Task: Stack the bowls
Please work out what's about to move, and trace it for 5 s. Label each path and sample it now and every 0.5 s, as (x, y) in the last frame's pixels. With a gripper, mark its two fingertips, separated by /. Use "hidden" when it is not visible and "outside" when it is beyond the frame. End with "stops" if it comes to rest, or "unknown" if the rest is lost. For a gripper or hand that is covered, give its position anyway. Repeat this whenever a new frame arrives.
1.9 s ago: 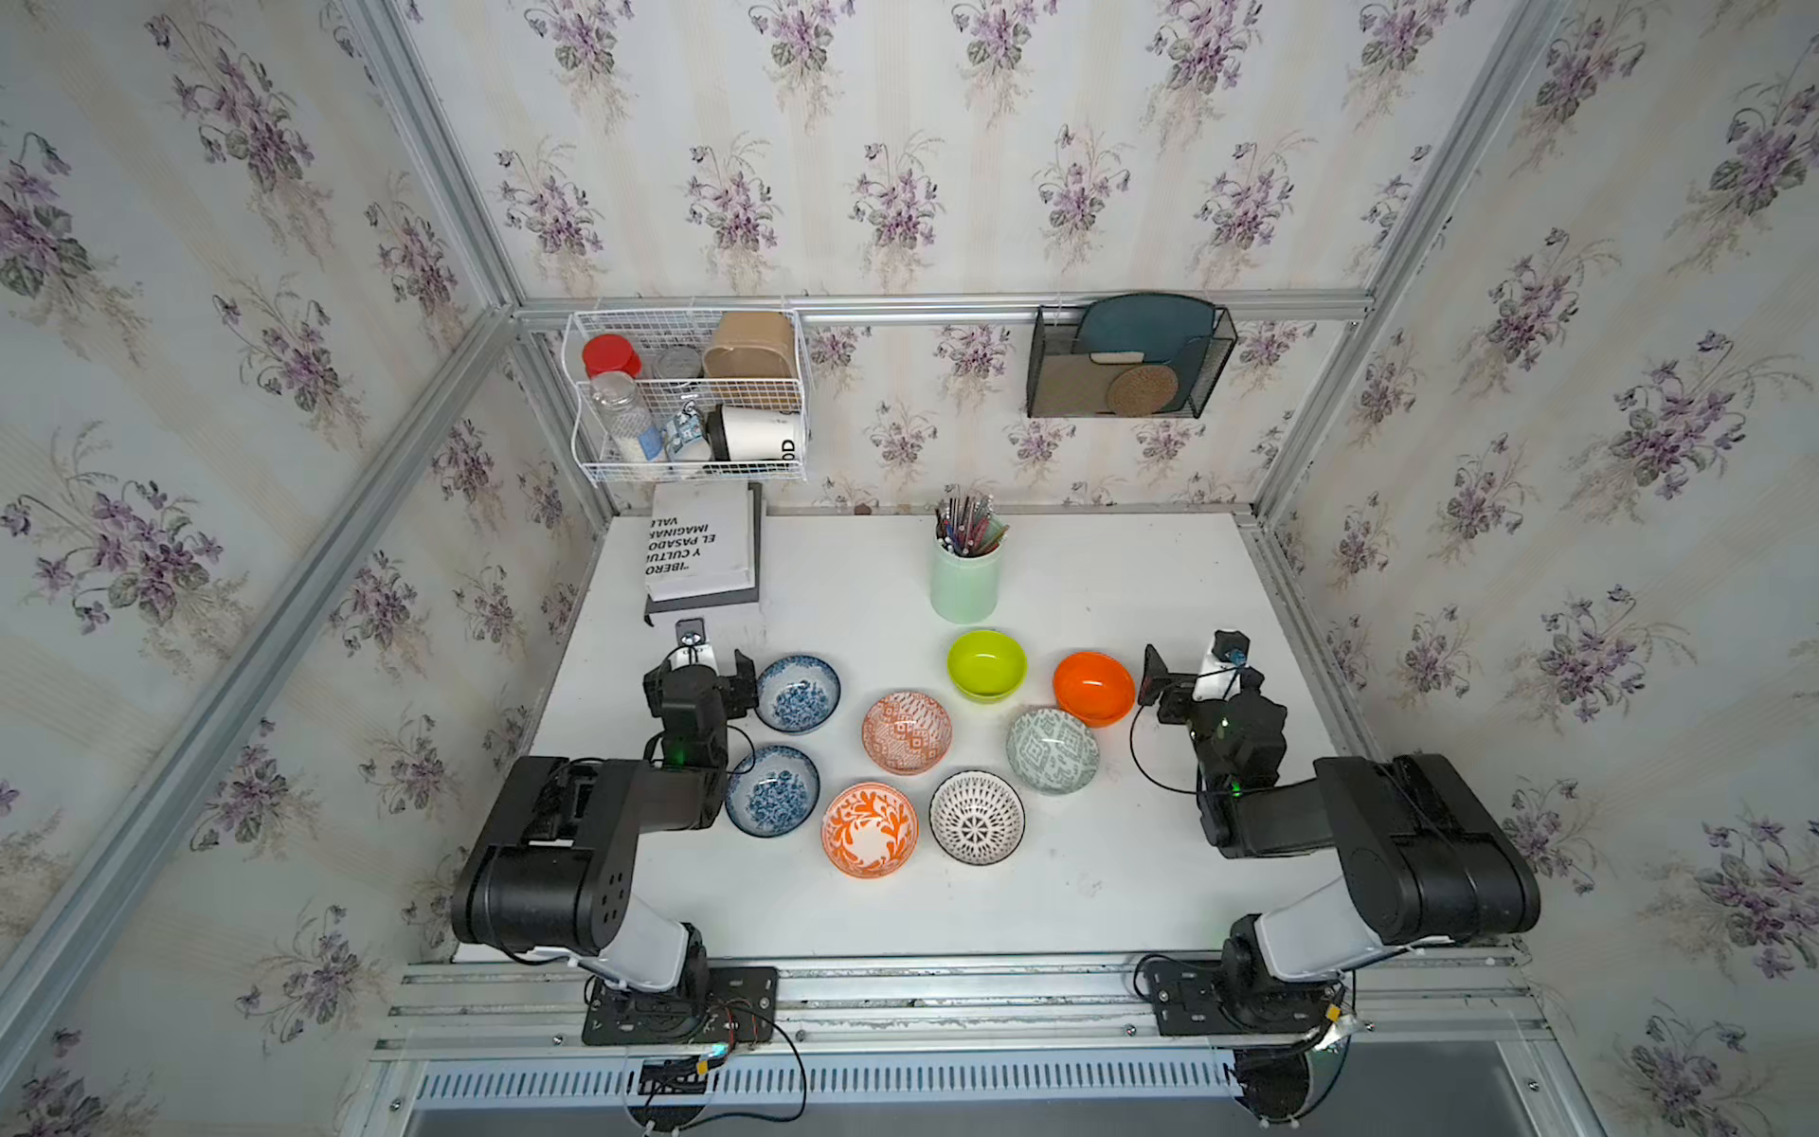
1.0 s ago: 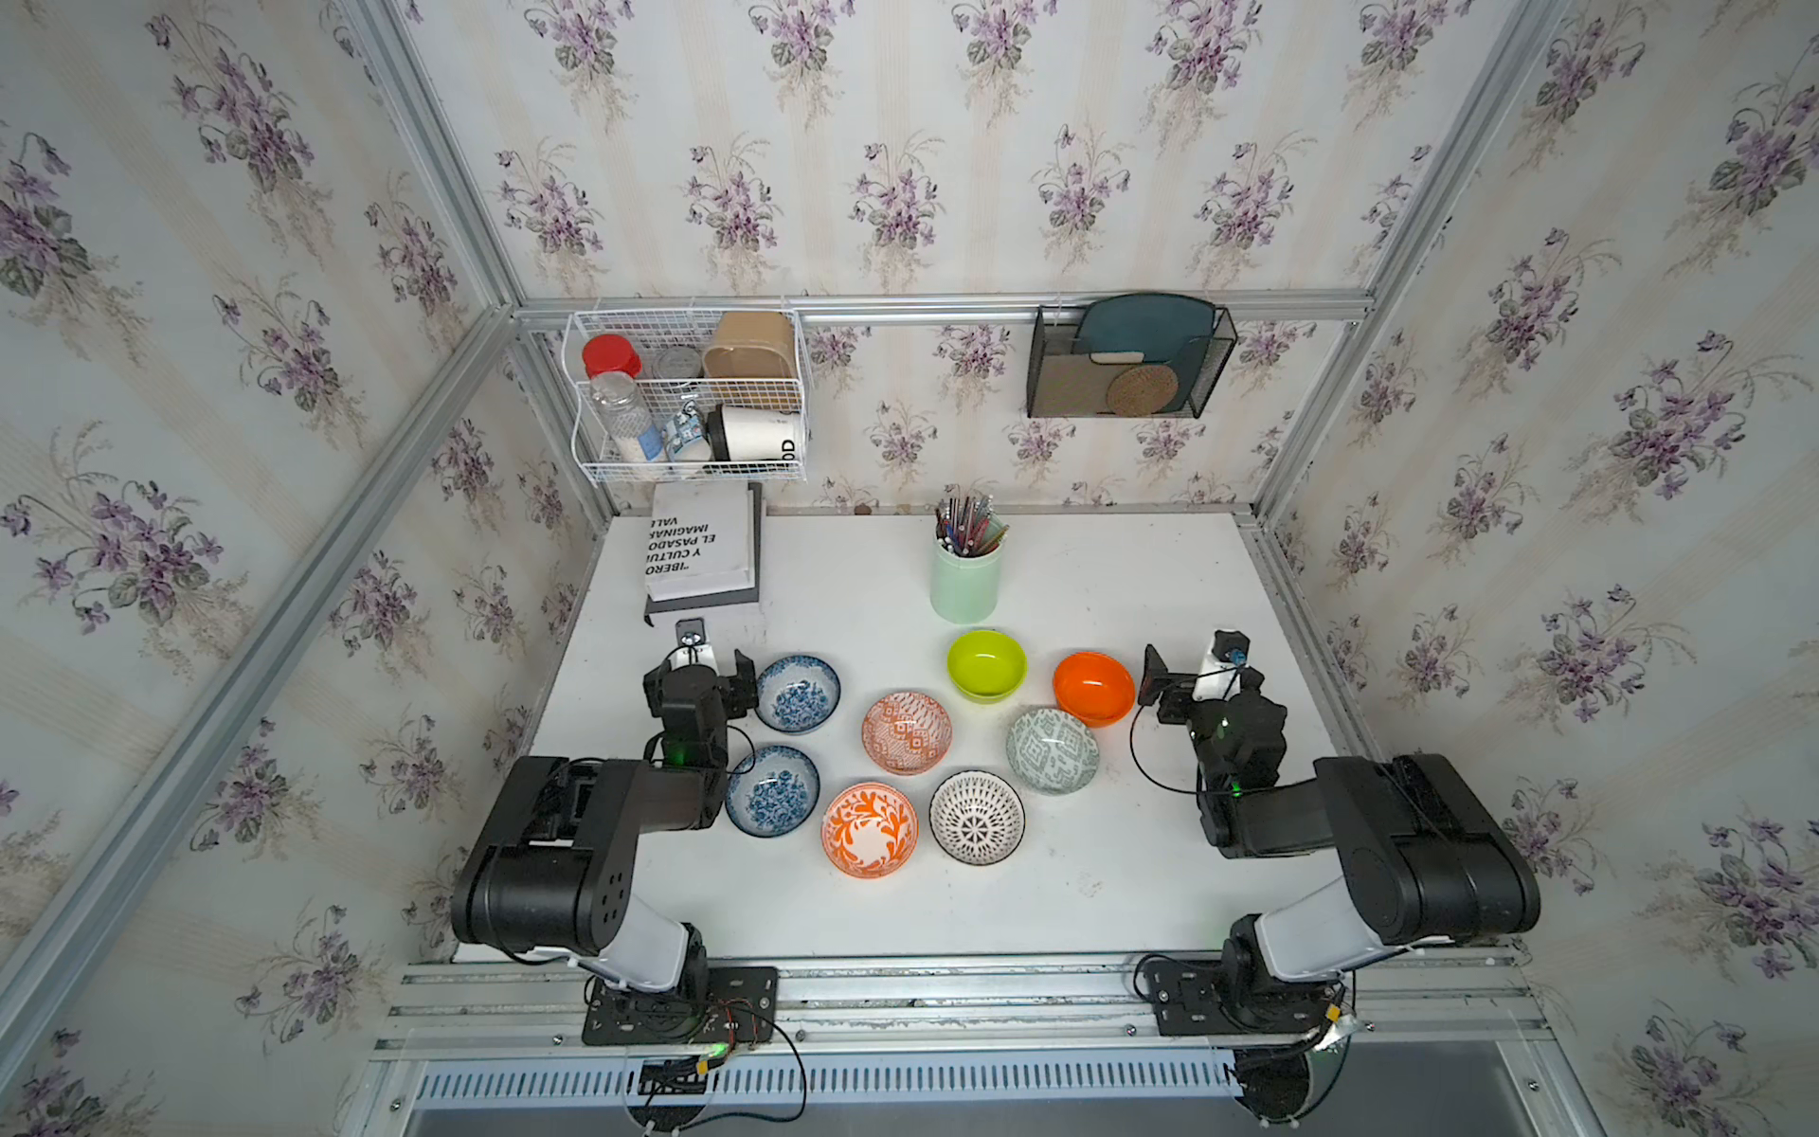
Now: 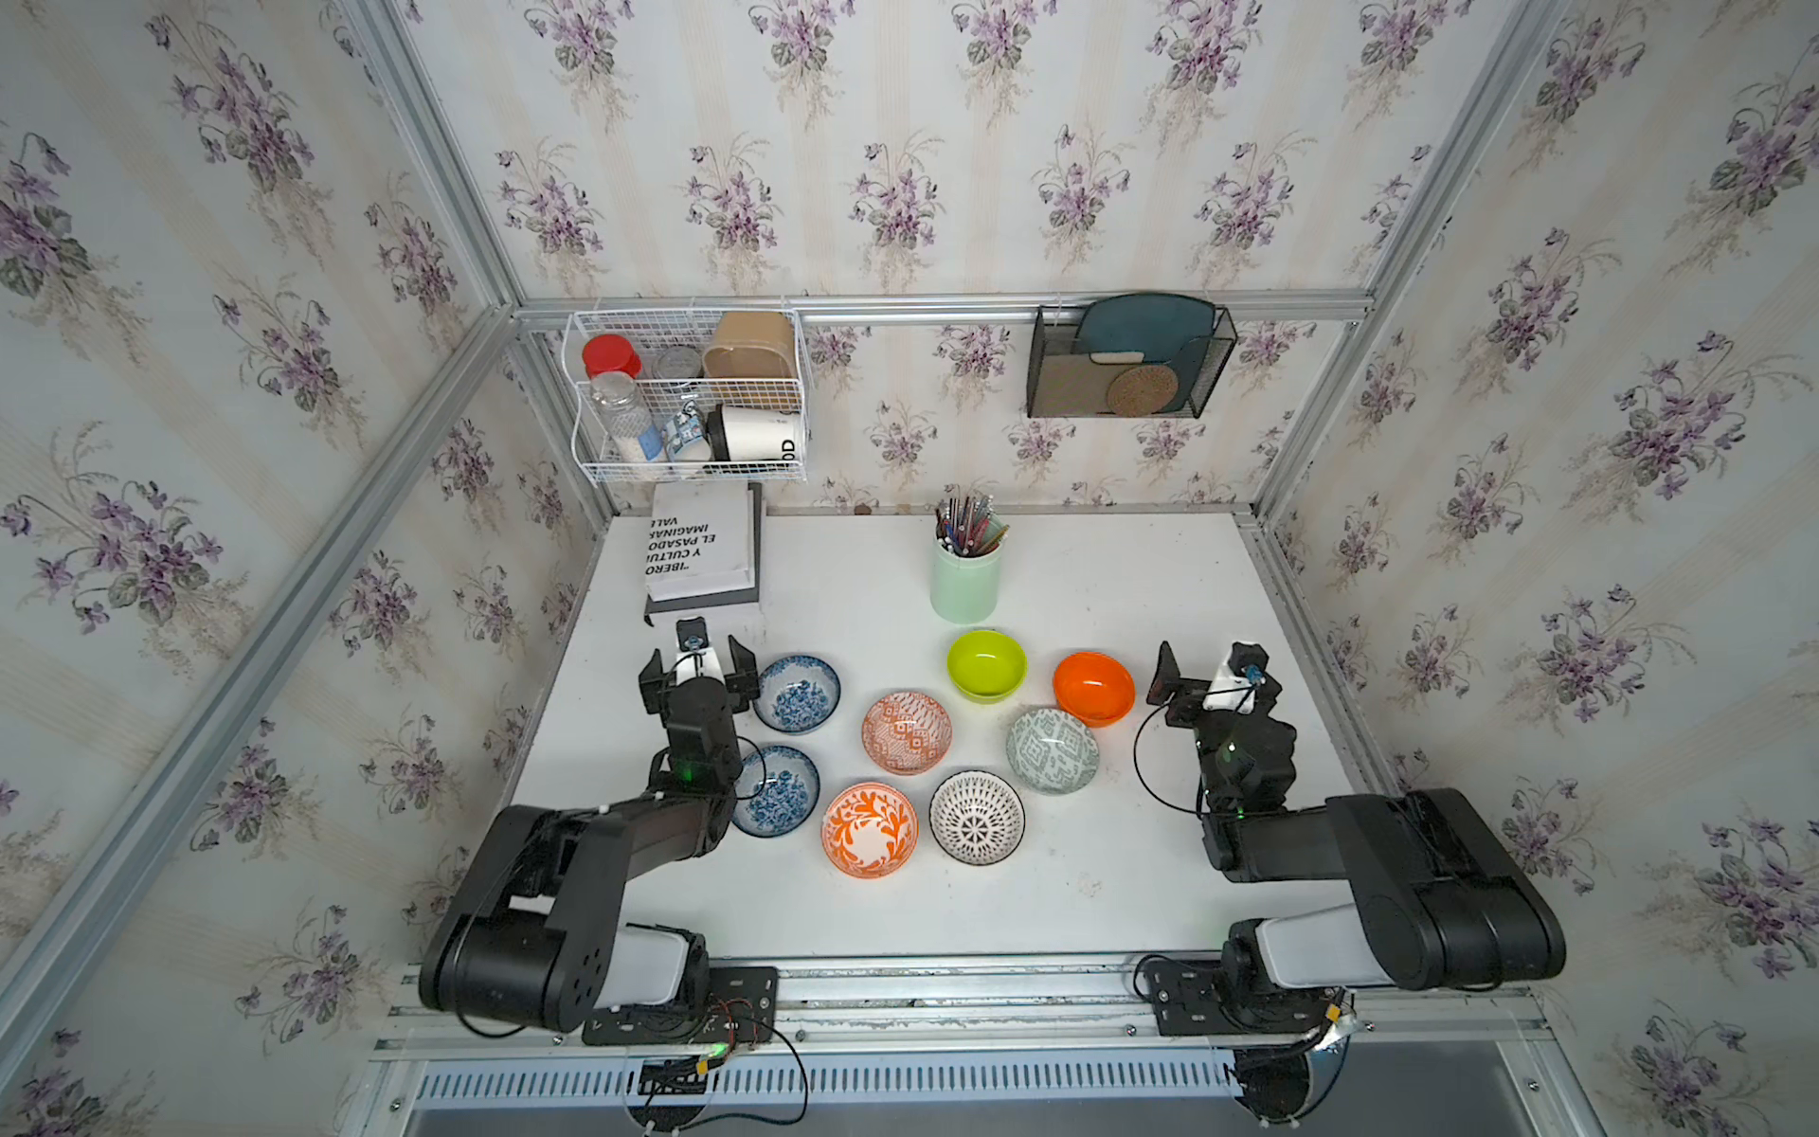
blue floral bowl: (796, 691) (796, 691) (796, 691) (796, 691) (796, 689) (797, 681) (798, 673) (801, 654) (810, 637) (816, 648) (807, 668)
robot's left gripper: (660, 652)/(728, 639) (588, 621)/(659, 579) (660, 721)/(735, 688) (709, 763)/(770, 727) (740, 685)/(772, 669) (749, 704)/(771, 694) (767, 695)/(769, 694) (766, 669)/(769, 667) (776, 657)/(779, 655) (780, 667)/(783, 665) (772, 689)/(775, 687)
robot's right gripper: (1164, 645)/(1238, 653) (1263, 594)/(1324, 633) (1039, 626)/(1087, 646) (982, 665)/(1036, 676) stops

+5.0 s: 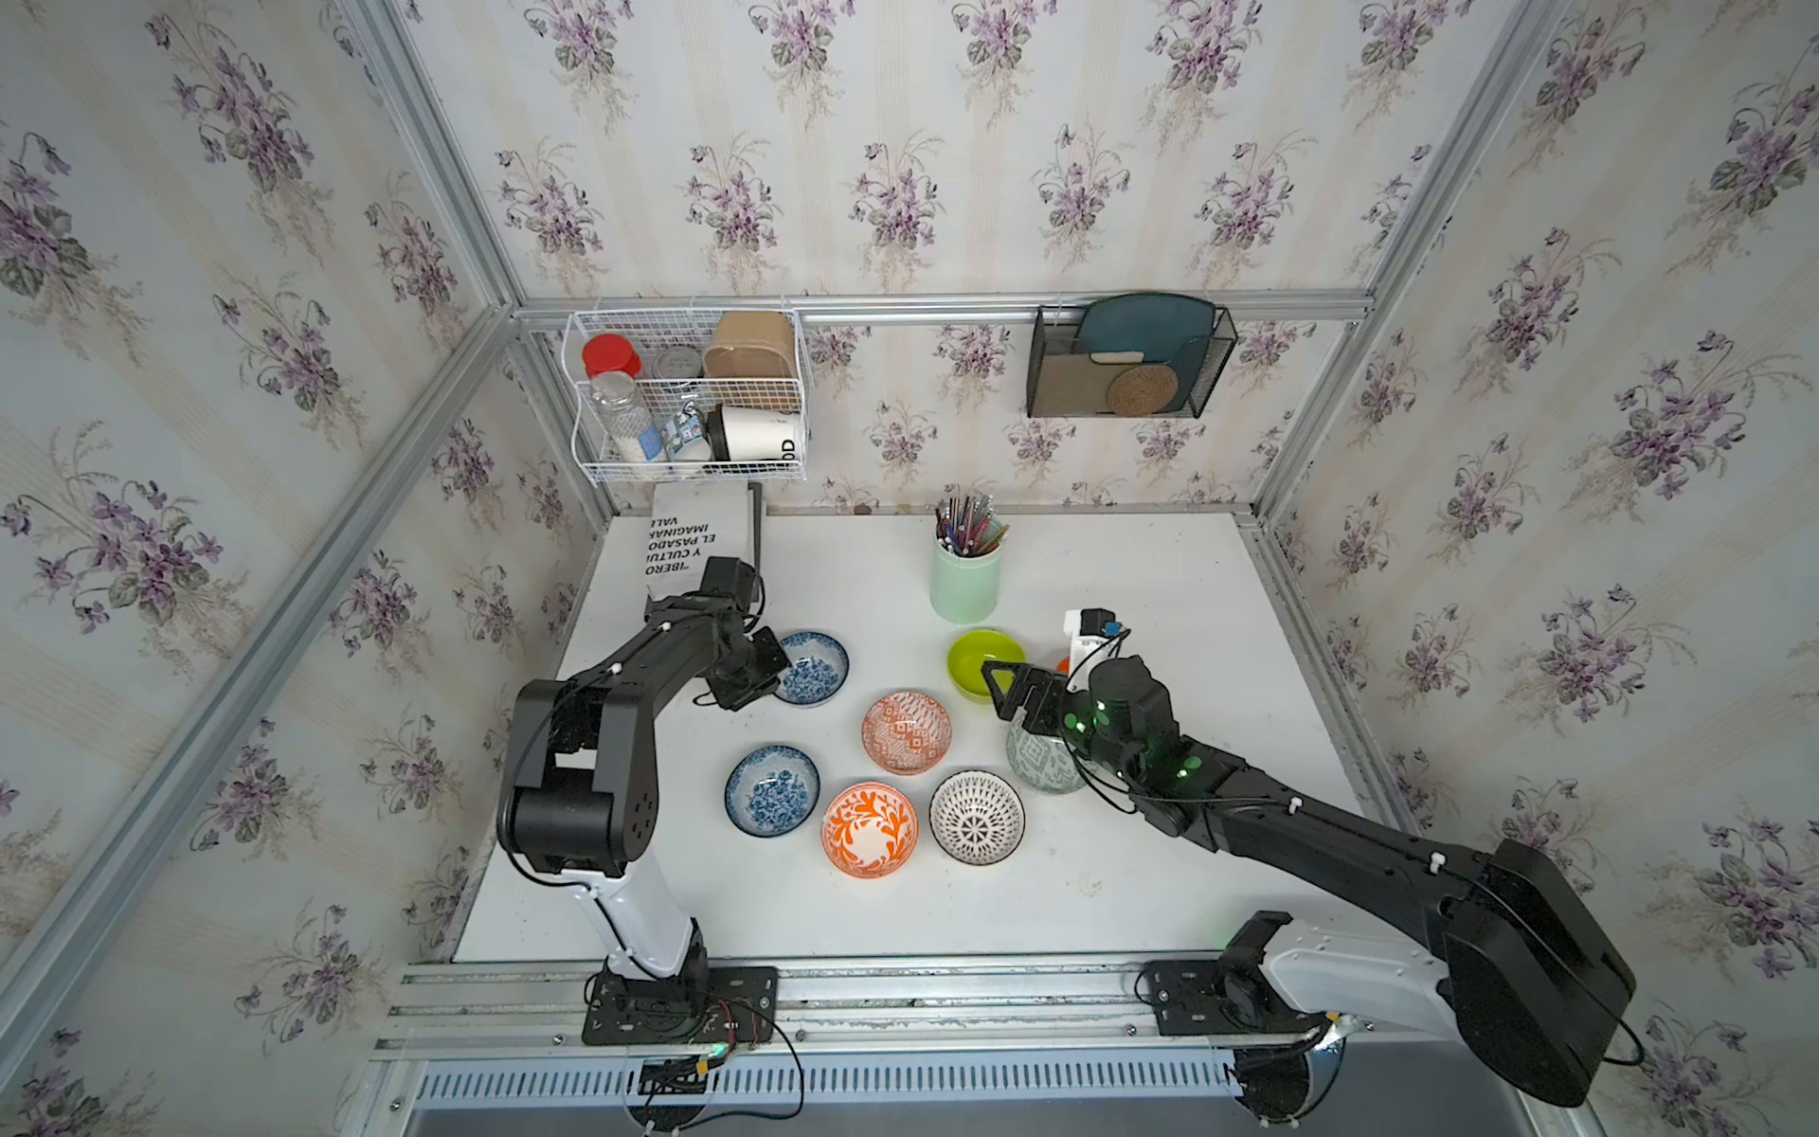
blue floral bowl: (770, 790) (770, 790) (770, 790) (772, 790) (773, 785) (773, 756) (781, 699) (796, 640) (800, 648) stops
robot's left gripper: (772, 689)/(775, 687) (739, 714)/(792, 678) (717, 785)/(772, 743) (719, 838)/(764, 802) (739, 822)/(750, 813) (738, 795)/(742, 792) (740, 708)/(744, 705) (761, 662)/(765, 659) (768, 666)/(771, 664) stops

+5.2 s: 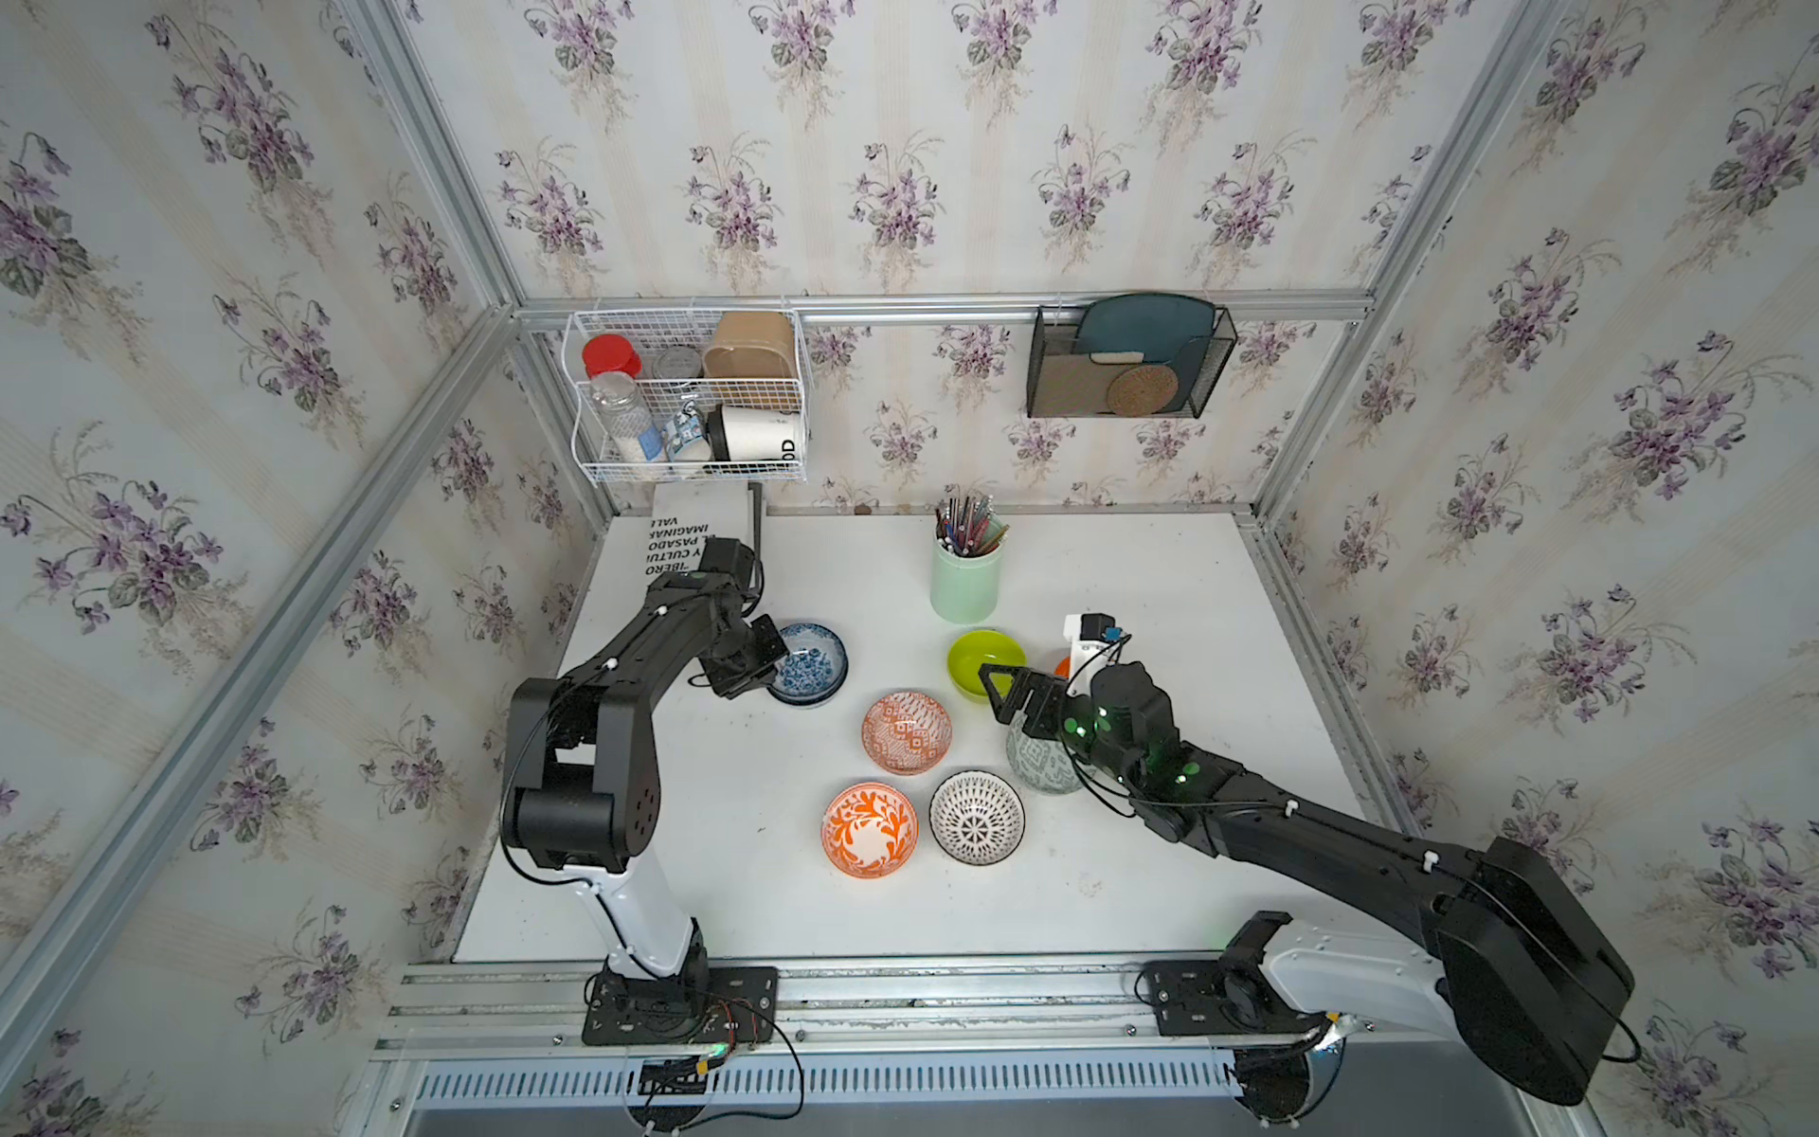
robot's left gripper: (769, 680)/(773, 678) (760, 685)/(781, 672) (755, 677)/(781, 660) (778, 682)/(785, 677) (768, 679)/(773, 676) (765, 675)/(770, 672) (763, 720)/(785, 703) (781, 710)/(808, 688) (792, 699)/(820, 682) (809, 695)/(838, 681) (815, 696)/(841, 685)
robot's right gripper: (983, 669)/(1033, 680) (983, 669)/(1033, 679) (964, 649)/(1016, 660) (921, 702)/(971, 709) (923, 698)/(973, 705) (924, 704)/(975, 710) (919, 716)/(963, 722) stops

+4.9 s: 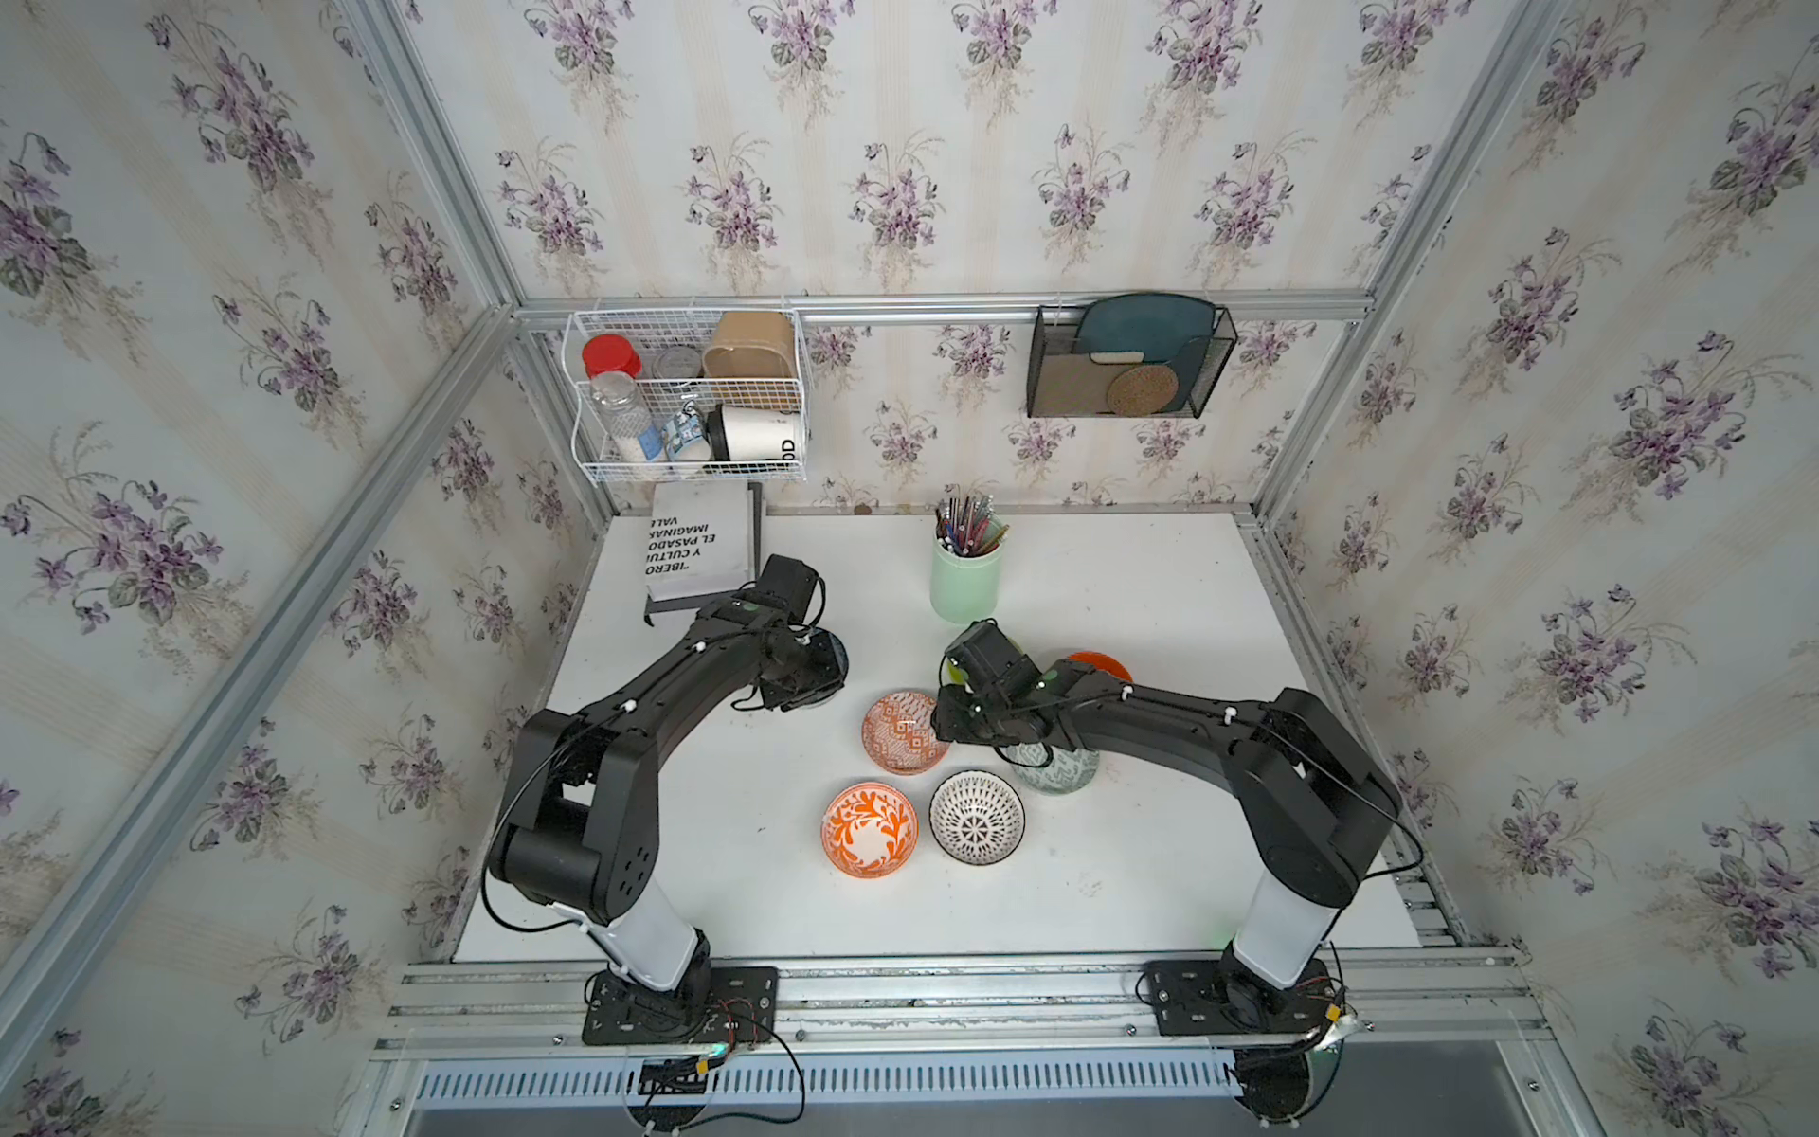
pale red patterned bowl: (907, 731) (907, 731) (907, 731) (907, 714) (888, 674) (849, 631) (814, 627) (805, 642) (799, 652) stops
robot's left gripper: (816, 695)/(842, 683) (804, 701)/(831, 689) (769, 710)/(792, 696) (756, 717)/(788, 694) (732, 732)/(785, 690) (706, 749)/(753, 701) stops
robot's right gripper: (932, 720)/(965, 723) (931, 722)/(963, 725) (934, 722)/(954, 724) (944, 723)/(946, 724) (919, 667)/(925, 668) (882, 631)/(888, 631) (842, 622)/(848, 623) (836, 640)/(842, 640) (833, 649)/(839, 649) stops

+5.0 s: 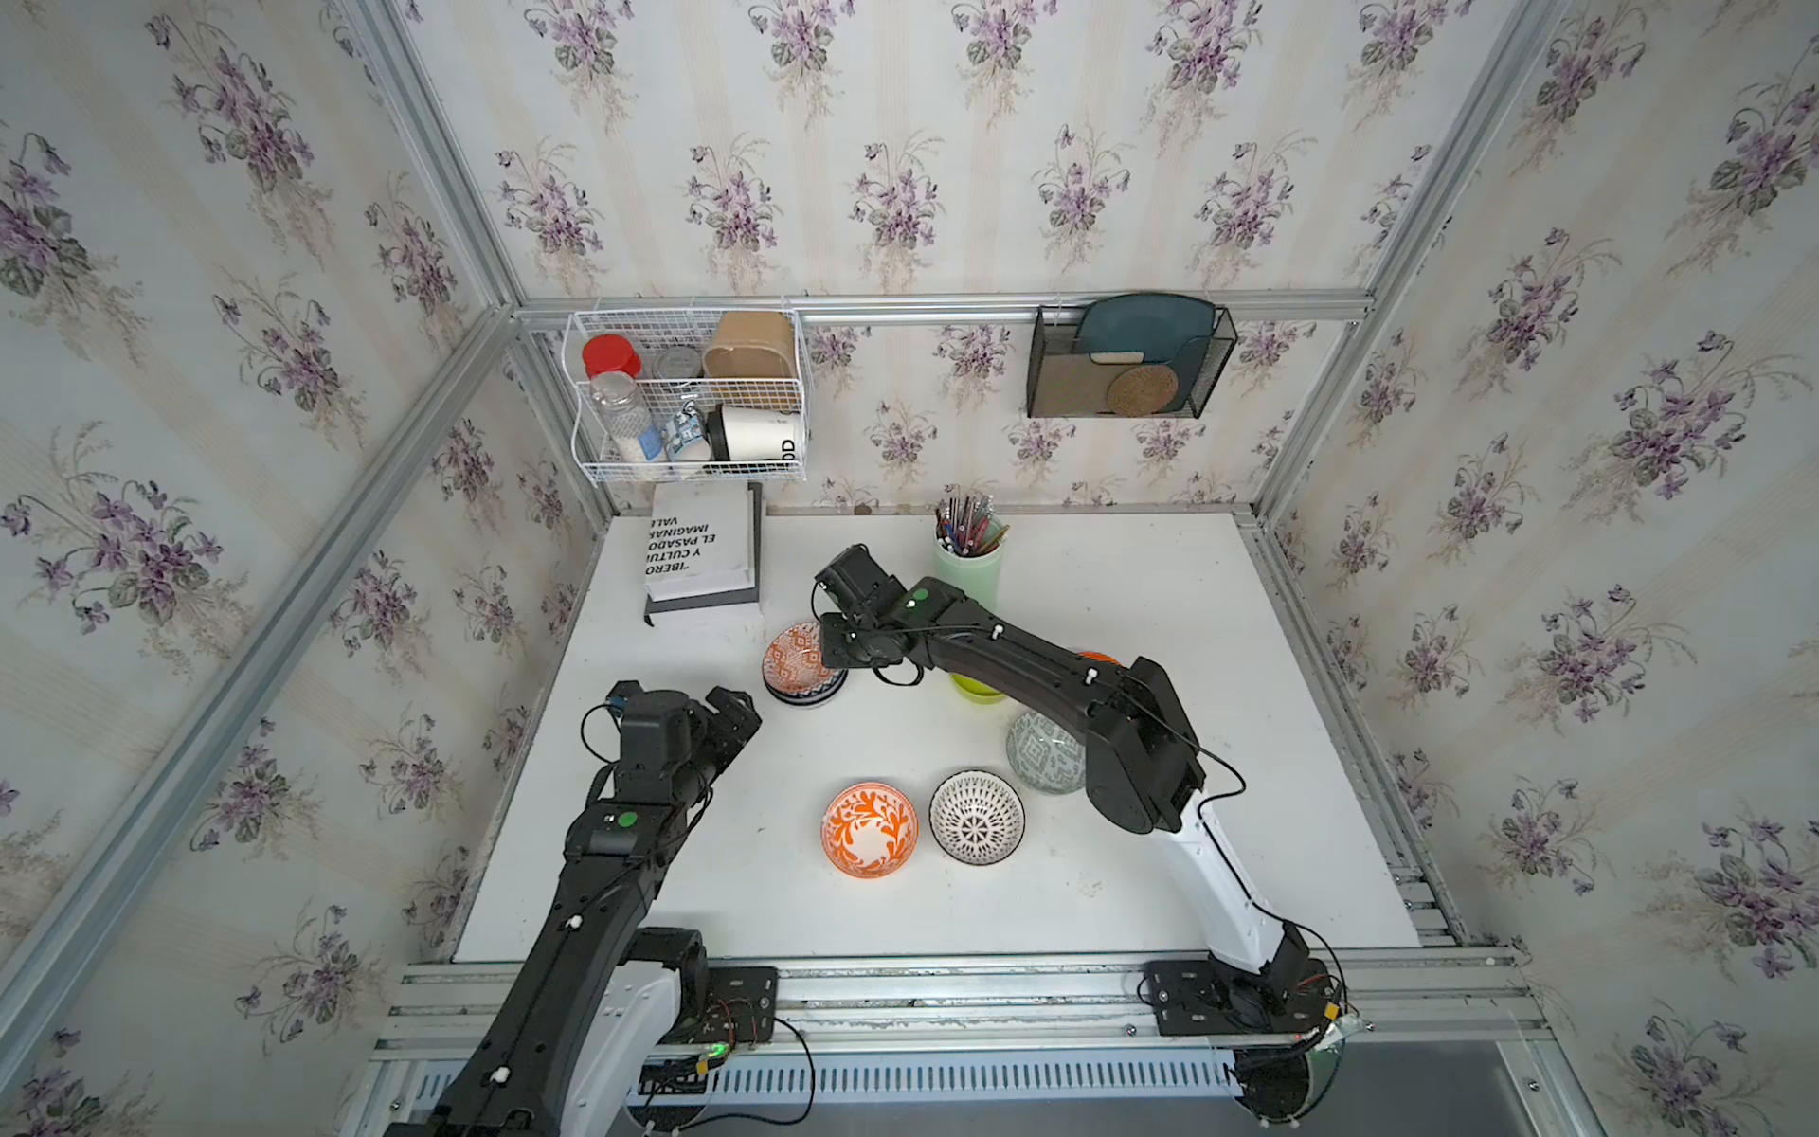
orange and white floral bowl: (870, 827) (870, 827) (870, 827) (870, 827) (870, 827) (870, 827) (870, 827) (870, 827) (891, 803) (898, 754) (908, 686)
robot's left gripper: (705, 750)/(747, 698) (705, 750)/(746, 698) (706, 750)/(745, 700) (707, 750)/(746, 701) (723, 729)/(764, 682) (783, 770)/(837, 739) (798, 825)/(853, 803) (816, 835)/(849, 822) (846, 818)/(852, 815) (851, 768)/(854, 766) (870, 694)/(872, 693)
robot's right gripper: (823, 650)/(848, 649) (839, 655)/(844, 655) (839, 654)/(843, 654) (835, 660)/(839, 660) (844, 638)/(873, 641) (970, 692)/(1024, 695) (988, 684)/(1044, 691) stops

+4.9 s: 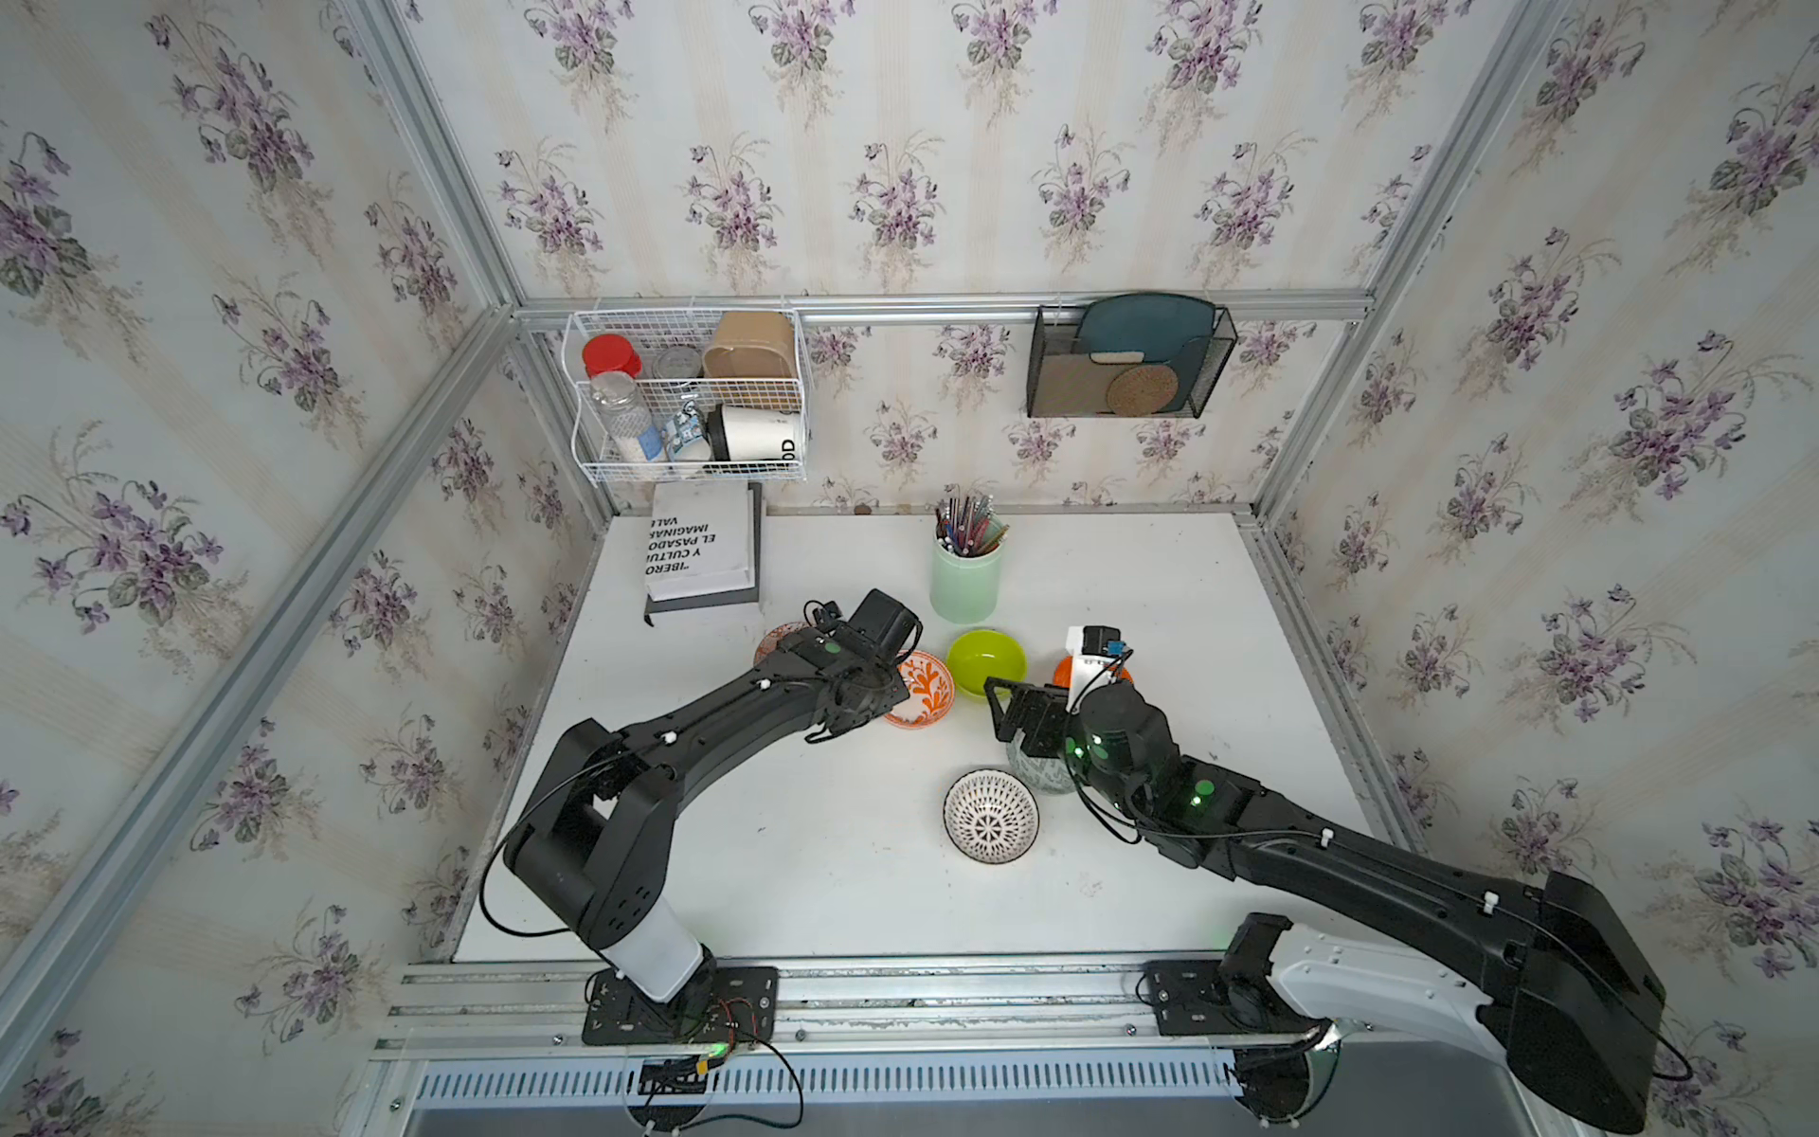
white bowl with dark lattice pattern: (989, 816) (989, 816) (989, 816) (989, 816) (989, 816) (990, 816) (991, 816) (970, 795) (922, 733) (904, 655) (907, 662)
robot's left gripper: (871, 699)/(874, 697) (867, 695)/(869, 693) (868, 693)/(872, 690) (859, 698)/(897, 670) (877, 779)/(921, 758) (907, 822)/(954, 809) (939, 824)/(958, 819) (947, 820)/(951, 819) (870, 736)/(874, 734) (866, 669)/(870, 667) (871, 681)/(875, 678)

